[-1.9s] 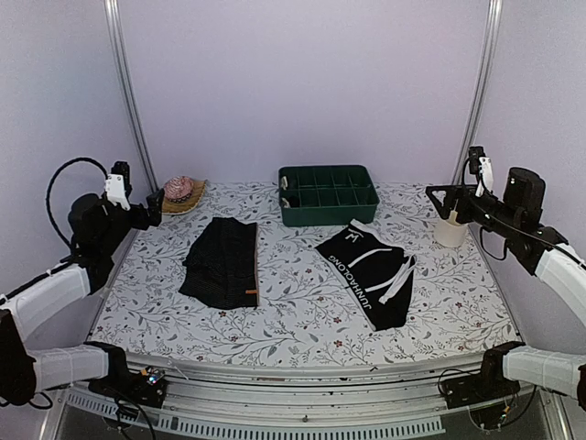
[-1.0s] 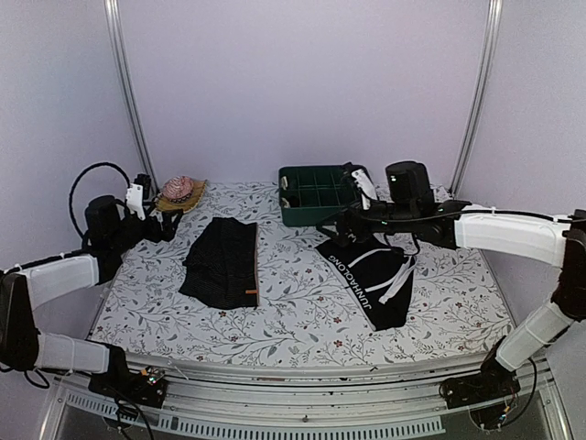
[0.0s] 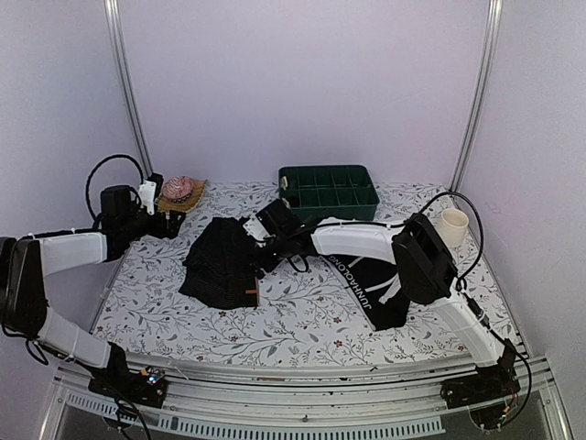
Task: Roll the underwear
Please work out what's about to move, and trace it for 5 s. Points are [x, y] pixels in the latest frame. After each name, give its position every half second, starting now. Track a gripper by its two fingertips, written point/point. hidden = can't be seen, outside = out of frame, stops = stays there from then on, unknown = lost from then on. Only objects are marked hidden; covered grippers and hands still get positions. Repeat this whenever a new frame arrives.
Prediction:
black pinstriped underwear: [223, 264] [226, 267] [235, 288] [243, 298] stops
robot's left gripper: [157, 207]/[184, 215] [154, 207]/[182, 215] [155, 201]/[183, 214] [182, 190]/[202, 211] [236, 199]/[245, 213] [255, 218]/[260, 233] [258, 235]/[261, 247] [259, 240]/[260, 248] [260, 234]/[263, 244] [261, 239]/[261, 240] [261, 242]/[261, 242]
robot's right gripper: [247, 267]/[269, 246] [251, 276]/[272, 251] [265, 305]/[287, 278] [286, 300]/[311, 278] [300, 266]/[325, 256] [299, 278]/[319, 271] [299, 278]/[318, 271] [297, 276]/[316, 270] [297, 276]/[316, 270] stops

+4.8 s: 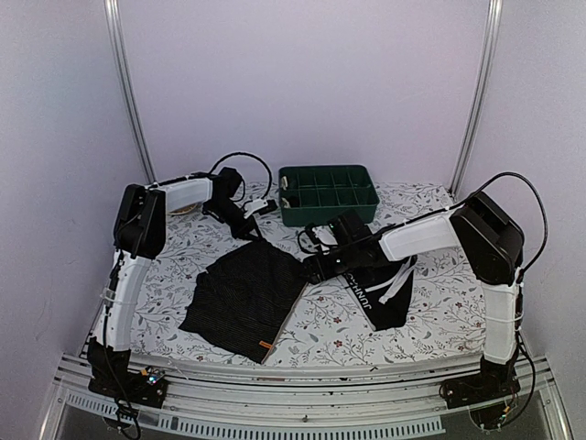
black pinstriped underwear: [244, 299] [244, 299] [244, 299] [252, 282] [257, 272] [252, 282] [249, 289] [249, 293] stops
robot's left gripper: [261, 240]/[261, 240] [261, 241]/[261, 241] [261, 241]/[261, 241] [244, 211]/[244, 211] [234, 213]/[234, 213] [223, 233]/[223, 233] [213, 258]/[213, 258] [207, 275]/[207, 275] [206, 278]/[203, 291] [208, 268]/[206, 284] [232, 253]/[233, 256]
robot's right gripper: [300, 275]/[319, 268] [300, 270]/[318, 264] [309, 269]/[310, 268] [311, 245]/[311, 245] [305, 229]/[305, 229] [290, 276]/[290, 276] [282, 295]/[282, 295] [273, 316]/[273, 316] [273, 333]/[273, 327] [272, 342]/[271, 328] [284, 292]/[285, 290]

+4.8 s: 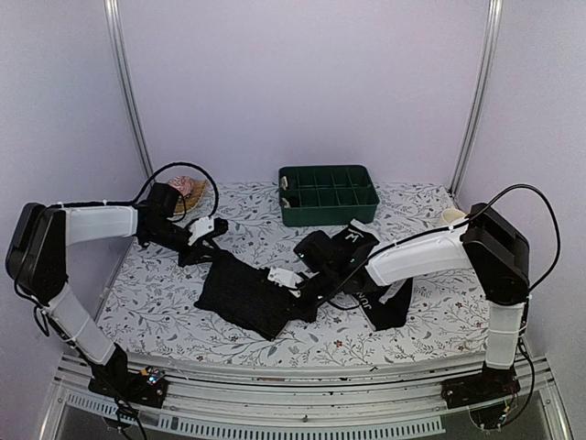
robot's left gripper: [220, 252]/[221, 260] [233, 253]/[234, 255] [231, 255]/[231, 255] [215, 228]/[225, 243] [216, 265]/[216, 270] [213, 288]/[213, 291] [208, 261]/[209, 276] [203, 273]/[205, 288] [205, 283]/[204, 301] [207, 304]/[204, 322] [211, 299]/[208, 315]
robot's right gripper: [277, 314]/[277, 311] [288, 297]/[288, 296] [293, 296]/[293, 295] [296, 291]/[303, 281] [275, 314]/[278, 306] [273, 332]/[274, 325] [269, 340]/[272, 319] [269, 332]/[274, 313] [272, 327]/[272, 326] [275, 316]/[275, 316] [275, 312]/[276, 312]

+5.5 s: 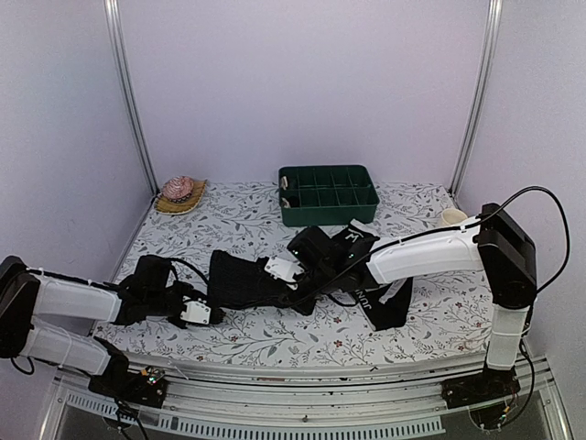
black pinstriped underwear: [255, 284] [255, 285] [258, 287] [259, 286] [261, 284] [260, 281] [260, 275] [260, 273] stops
robot's left gripper: [212, 299]/[210, 312] [212, 305]/[212, 305] [214, 296]/[214, 296] [219, 279]/[218, 279] [224, 273]/[224, 273] [222, 266]/[222, 267] [232, 251]/[232, 251] [235, 250]/[235, 250] [233, 228]/[234, 243] [224, 201]/[231, 219] [237, 252]/[237, 252]
robot's right gripper: [281, 299]/[281, 299] [282, 300]/[282, 300] [282, 308]/[282, 308] [291, 304]/[292, 304] [295, 297]/[295, 297] [292, 290]/[293, 290] [302, 273]/[302, 272] [302, 273]/[303, 272] [303, 273]/[312, 266] [296, 254]/[310, 242] [292, 280]/[296, 277]

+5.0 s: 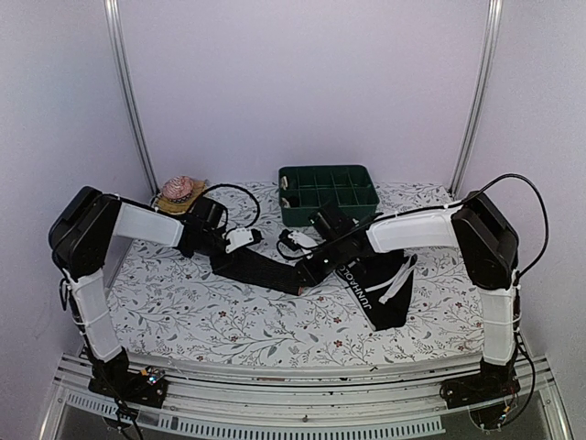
black pinstriped underwear: [259, 270] [259, 270] [259, 270] [259, 270] [262, 278] [267, 285] [269, 287] [269, 287] [267, 286] [256, 277] [243, 264]
robot's left gripper: [237, 254]/[237, 254] [235, 252]/[236, 255] [221, 220]/[226, 233] [211, 244]/[215, 258] [216, 266]/[216, 283] [238, 295]/[233, 317] [270, 232]/[272, 260] [301, 252]/[302, 278] [296, 253]/[298, 278] [262, 234]/[272, 256] [224, 214]/[243, 230]
robot's right gripper: [293, 281]/[297, 278] [298, 282]/[303, 279] [291, 269]/[312, 250] [303, 284]/[325, 263] [304, 279]/[326, 258] [316, 270]/[341, 249] [331, 271]/[359, 251] [343, 256]/[374, 239] stops

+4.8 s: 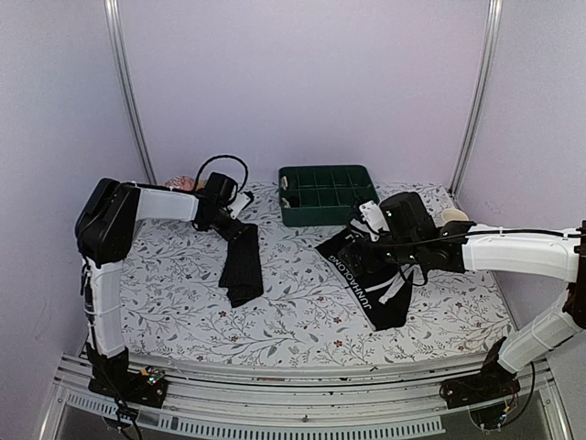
black pinstriped underwear: [243, 264] [243, 264] [243, 264] [243, 264] [243, 264] [243, 264] [248, 270] [261, 287] [268, 293] stops
robot's left gripper: [225, 220]/[242, 235] [208, 165]/[233, 188] [200, 239]/[211, 279] [221, 277]/[216, 314] [241, 285]/[232, 316] [239, 289]/[236, 302] [252, 305]/[251, 306] [264, 330]/[264, 331] [274, 320]/[274, 321] [277, 293]/[267, 332] [257, 230]/[267, 262]
robot's right gripper: [340, 255]/[371, 238] [338, 257]/[367, 240] [322, 273]/[348, 248] [311, 288]/[336, 259] [310, 284]/[335, 256] [310, 284]/[335, 256] [320, 282]/[345, 251] [330, 308]/[347, 266] [310, 336]/[316, 291] [311, 320]/[321, 273] [313, 314]/[327, 268]

